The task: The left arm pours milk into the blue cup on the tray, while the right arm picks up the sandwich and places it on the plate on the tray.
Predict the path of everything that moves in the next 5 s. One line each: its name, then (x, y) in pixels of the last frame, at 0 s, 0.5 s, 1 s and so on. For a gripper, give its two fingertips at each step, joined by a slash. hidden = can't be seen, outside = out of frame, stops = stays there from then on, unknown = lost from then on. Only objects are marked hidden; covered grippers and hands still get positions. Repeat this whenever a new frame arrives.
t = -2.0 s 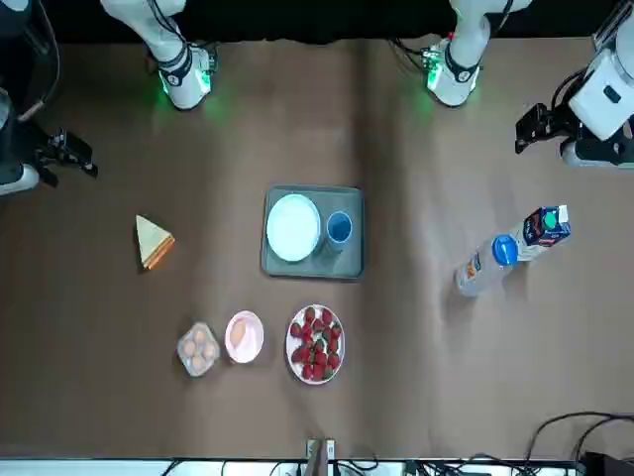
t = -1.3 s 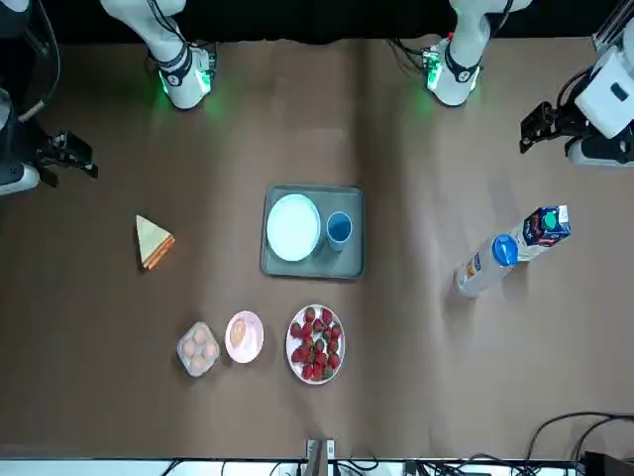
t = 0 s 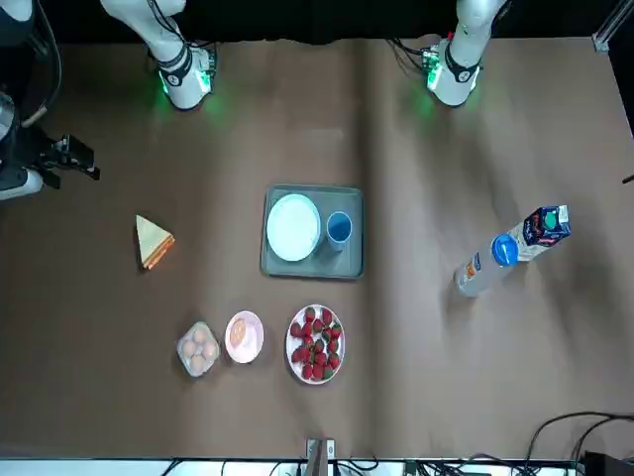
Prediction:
triangular sandwich: (153, 241) (153, 241) (153, 241) (153, 241) (153, 241) (153, 241) (155, 241) (164, 244) (192, 237) (249, 225) (280, 224)
left gripper: (93, 157)/(99, 178) (98, 163)/(103, 183) (120, 212)/(126, 220) (142, 234)/(143, 240) (154, 239)/(155, 246) (158, 241)/(159, 248) (156, 242)/(157, 247) (163, 243)/(165, 248) (189, 236)/(191, 242) (249, 222)/(250, 229) (282, 222)/(282, 228)
right gripper: (623, 181)/(632, 223) (604, 205)/(618, 246) (579, 219)/(589, 258) (570, 220)/(581, 258) (563, 217)/(572, 254) (553, 220)/(559, 257) (548, 222)/(552, 258) (547, 223)/(552, 257) (545, 219)/(551, 249) (541, 221)/(546, 250) (538, 223)/(544, 253)

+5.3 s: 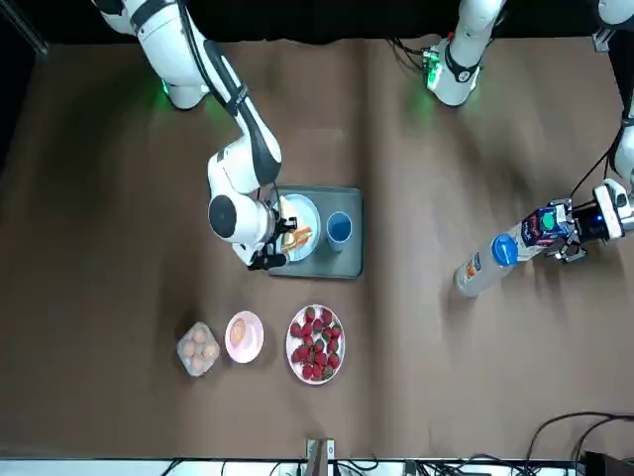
blue and white milk carton: (536, 234) (536, 236) (537, 239) (532, 239) (533, 240) (547, 244) (555, 237) (546, 222) (517, 216) (487, 210) (459, 205)
left gripper: (296, 223)/(295, 229) (294, 226)/(294, 233) (275, 246)/(275, 252) (200, 239)/(204, 246) (147, 217)/(153, 228) (122, 184)/(129, 199) (107, 165)/(114, 184) (97, 157)/(103, 177) (89, 138)/(95, 160) (82, 119)/(86, 143) (75, 105)/(79, 130)
right gripper: (537, 224)/(543, 255) (532, 225)/(538, 257) (530, 225)/(536, 260) (531, 228)/(535, 258) (534, 230)/(538, 257) (547, 231)/(551, 261) (556, 221)/(559, 255) (550, 204)/(552, 241) (520, 200)/(524, 234) (490, 195)/(497, 228) (459, 191)/(468, 222)

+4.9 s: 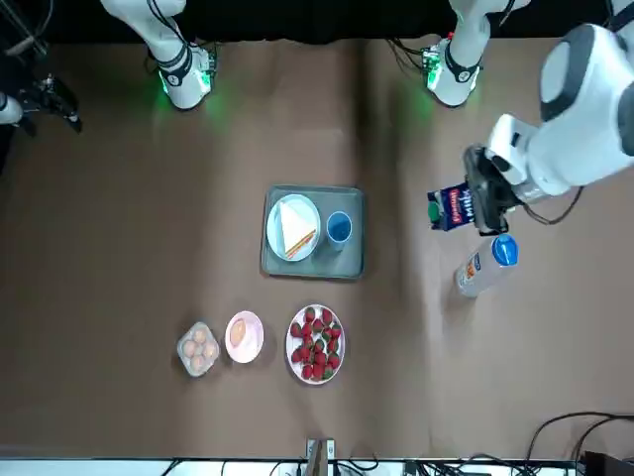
blue and white milk carton: (466, 205) (440, 204) (414, 220) (388, 231) (383, 240) (378, 240) (373, 239) (378, 229) (388, 216) (400, 202) (456, 176)
left gripper: (76, 105)/(80, 130) (71, 106)/(74, 131) (69, 107)/(73, 133) (70, 108)/(74, 134) (70, 108)/(74, 134) (68, 109)/(72, 134) stops
right gripper: (468, 191)/(477, 223) (435, 191)/(445, 221) (406, 208)/(414, 236) (381, 218)/(384, 248) (378, 225)/(375, 257) (374, 225)/(369, 256) (370, 224)/(362, 254) (374, 215)/(370, 245) (381, 202)/(382, 234) (392, 187)/(397, 222) (455, 158)/(456, 197)

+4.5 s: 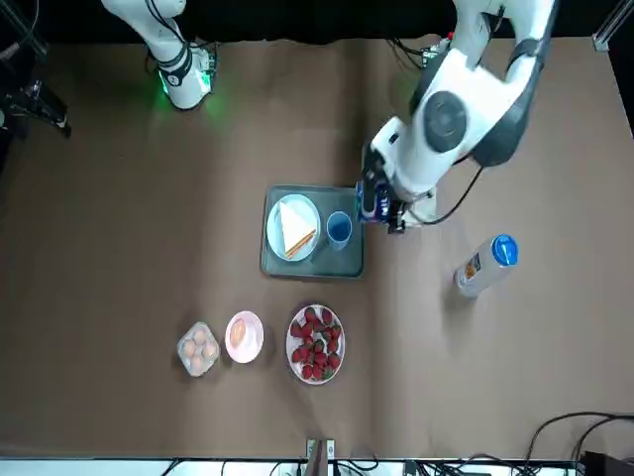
blue and white milk carton: (396, 203) (453, 178) (509, 152) (565, 128) (603, 137) (587, 163) (559, 190) (549, 202) (540, 215) (537, 218) (536, 219)
right gripper: (388, 189)/(393, 223) (450, 160)/(452, 199) (513, 130)/(510, 174) (574, 103)/(568, 152) (610, 119)/(613, 159) (592, 151)/(597, 185) (564, 178)/(568, 208) (553, 190)/(558, 220) (543, 202)/(548, 232) (558, 196)/(565, 231) (583, 183)/(593, 226)

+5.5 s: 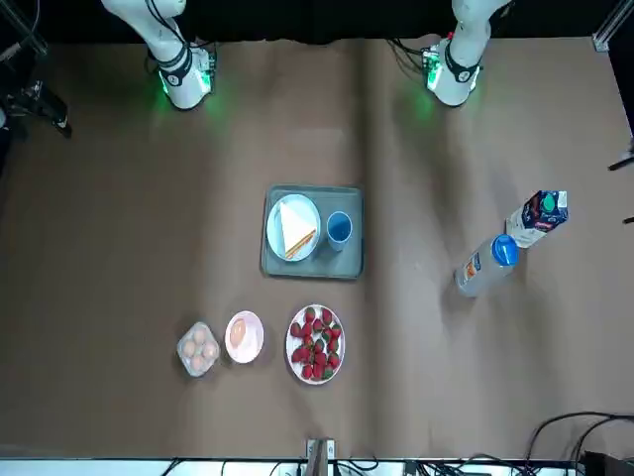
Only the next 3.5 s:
left gripper: (65, 111)/(70, 137) (67, 111)/(71, 136) (69, 109)/(74, 135) (67, 106)/(72, 132) (54, 103)/(59, 128) (55, 108)/(61, 134) (58, 112)/(63, 137) (61, 117)/(66, 140)
right gripper: (609, 169)/(623, 221) (547, 174)/(570, 220) (521, 173)/(543, 192) (506, 181)/(510, 167) (499, 205)/(498, 185) (502, 211)/(501, 189) (508, 206)/(507, 183) (514, 196)/(513, 173)

